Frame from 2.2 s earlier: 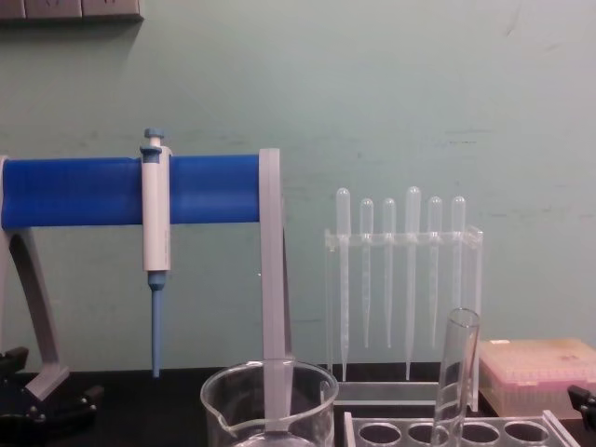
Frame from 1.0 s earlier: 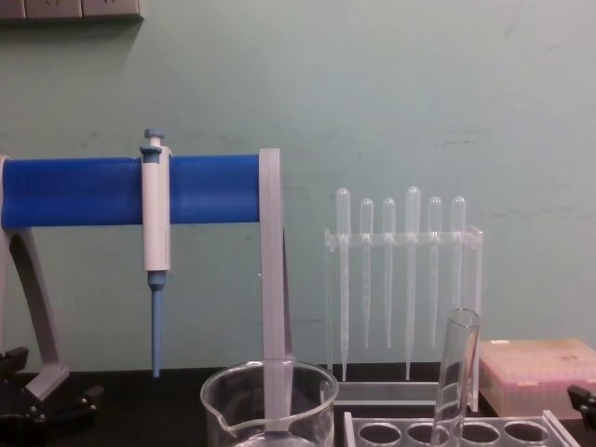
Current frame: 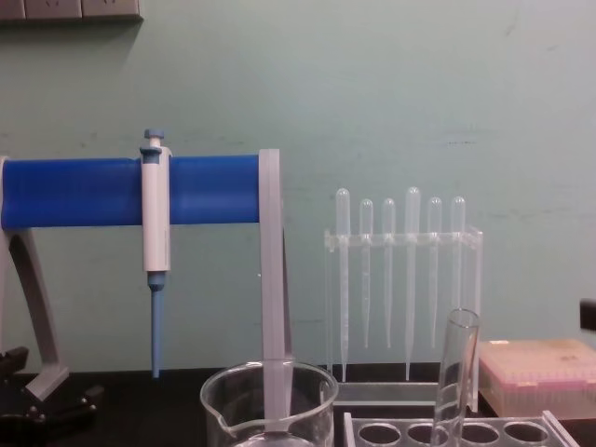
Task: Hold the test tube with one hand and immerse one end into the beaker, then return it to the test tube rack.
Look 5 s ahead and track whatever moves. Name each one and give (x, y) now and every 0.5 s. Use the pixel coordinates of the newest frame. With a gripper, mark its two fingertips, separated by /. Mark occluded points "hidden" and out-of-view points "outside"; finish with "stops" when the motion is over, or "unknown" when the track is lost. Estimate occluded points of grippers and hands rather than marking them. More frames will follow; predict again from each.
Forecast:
glass test tube: (450, 413) (450, 413) (450, 413) (450, 413) (450, 413) (450, 413) (450, 411) (450, 402) (446, 357) (440, 278) (440, 237)
robot's right gripper: (588, 314)/outside outside outside/(524, 366) (451, 435)/(465, 361) (420, 426)/(440, 354) (422, 420)/(439, 358) (428, 401)/(436, 371) (432, 394)/(437, 376) (428, 333)/(433, 319) (422, 223)/(428, 214) (422, 192)/(428, 184)

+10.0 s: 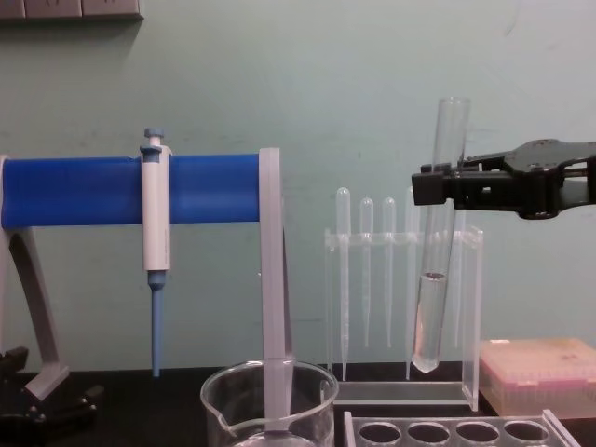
glass test tube: (440, 235) (440, 235) (440, 235) (440, 235) (440, 235) (425, 215) (372, 176) (325, 203) (291, 250) (287, 307) (283, 346)
robot's right gripper: (422, 192)/(429, 184) (422, 192)/(429, 184) (422, 192)/(429, 184) (422, 192)/(429, 184) (422, 192)/(429, 184) (414, 177)/(420, 169) (364, 125)/(372, 119) (292, 142)/(302, 137) (272, 200)/(281, 192) (269, 256)/(279, 246) (265, 303)/(275, 291)

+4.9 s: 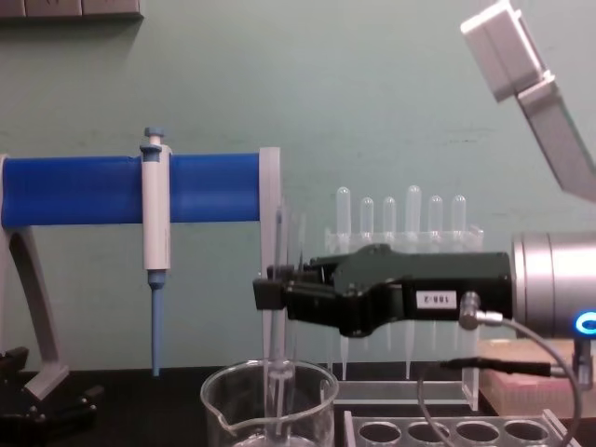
glass test tube: (282, 339) (286, 372) (289, 389) (290, 397) stops
robot's right gripper: (264, 292)/(274, 281) (264, 333)/(274, 320) (266, 353)/(277, 340) (267, 364)/(278, 350) stops

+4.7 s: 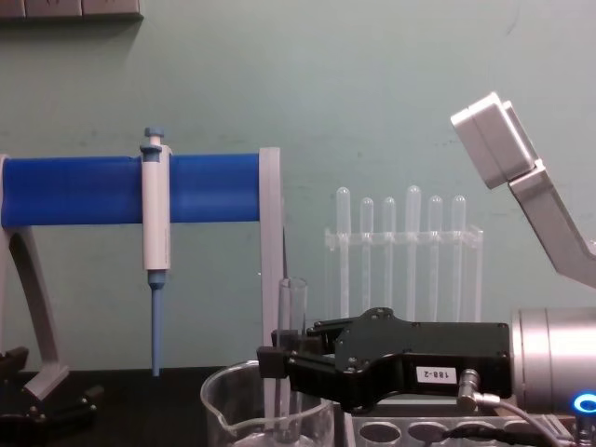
glass test tube: (290, 395) (290, 395) (290, 395) (290, 395) (290, 395) (290, 395) (290, 395) (290, 395) (290, 393) (285, 350) (291, 267)
robot's right gripper: (267, 362)/(278, 348) (267, 362)/(278, 348) (267, 362)/(278, 348) (267, 362)/(278, 348) (267, 362)/(278, 348) (267, 362)/(278, 348) (267, 362)/(278, 348) (267, 362)/(278, 348) (267, 362)/(278, 348) (267, 315)/(278, 302) (264, 224)/(275, 212)

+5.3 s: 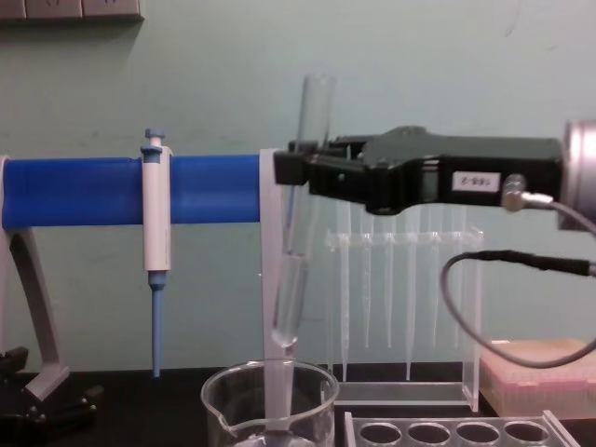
glass test tube: (301, 211) (394, 216) (487, 289) (475, 323) (460, 343) (457, 362) (456, 381) (457, 399) (461, 409) stops
robot's right gripper: (281, 172)/(292, 163) (373, 163)/(381, 152) (477, 250)/(483, 236) (463, 282)/(471, 268) (443, 305)/(452, 291) (441, 327)/(450, 313) (436, 353)/(445, 338) (436, 366)/(444, 351) (427, 338)/(451, 303) (500, 214)/(565, 191) (590, 296)/outside

